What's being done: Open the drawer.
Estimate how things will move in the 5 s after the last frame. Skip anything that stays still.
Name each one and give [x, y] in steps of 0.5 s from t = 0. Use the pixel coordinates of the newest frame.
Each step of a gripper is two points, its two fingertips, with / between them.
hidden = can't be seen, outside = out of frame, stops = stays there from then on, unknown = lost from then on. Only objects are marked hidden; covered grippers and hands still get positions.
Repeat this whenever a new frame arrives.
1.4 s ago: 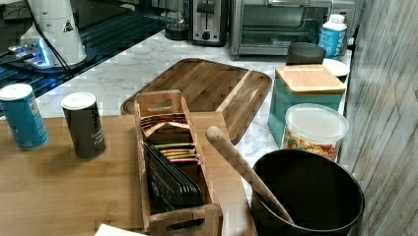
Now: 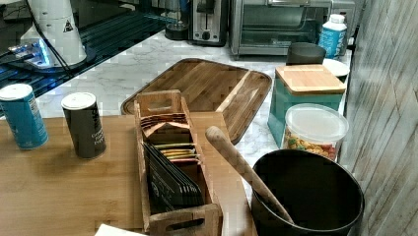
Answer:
black robot gripper: outside outside [138, 65]/[152, 50] [137, 72]/[148, 58] [135, 84]/[141, 72] [127, 97]/[132, 83] [114, 111]/[123, 93] [113, 118]/[125, 101] [116, 125]/[128, 111] [120, 125]/[129, 114] [123, 121]/[128, 112]

